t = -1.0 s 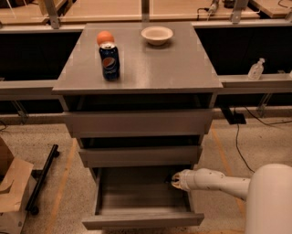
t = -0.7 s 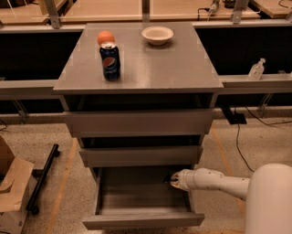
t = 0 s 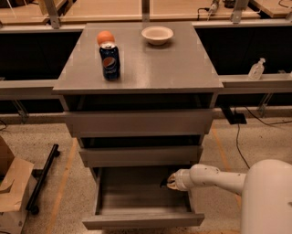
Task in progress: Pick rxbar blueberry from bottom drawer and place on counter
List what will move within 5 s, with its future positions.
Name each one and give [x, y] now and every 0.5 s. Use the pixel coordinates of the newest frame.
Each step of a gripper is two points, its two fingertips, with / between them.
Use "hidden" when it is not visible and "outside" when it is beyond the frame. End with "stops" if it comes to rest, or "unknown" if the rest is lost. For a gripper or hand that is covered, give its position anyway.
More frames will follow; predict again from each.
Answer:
blue rxbar snack bar: [166, 182] [162, 188] [160, 188] [155, 182] [156, 183] [155, 182] [153, 181] [154, 186] [154, 184] [153, 177] [152, 171]
robot gripper: [168, 180]/[167, 186] [163, 185]/[163, 190] [161, 185]/[162, 190] [156, 179]/[156, 185] [157, 180]/[157, 185] [155, 178]/[156, 184] [154, 177]/[154, 183] [154, 182]/[156, 188] [154, 180]/[156, 185] [153, 174]/[155, 179] [152, 168]/[154, 173]

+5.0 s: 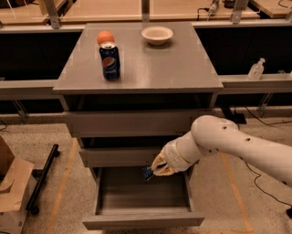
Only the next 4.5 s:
blue rxbar snack bar: [152, 171] [152, 163] [151, 156] [152, 143] [156, 121] [159, 89] [161, 60] [164, 35] [168, 40] [170, 48]
robot gripper: [152, 168]/[154, 173] [152, 159]/[154, 165] [151, 151]/[154, 157] [152, 139]/[156, 144] [158, 117]/[161, 123] [161, 85]/[164, 91] [164, 56]/[166, 62] [167, 32]/[169, 38] [170, 37]/[172, 42] [172, 45]/[173, 50]

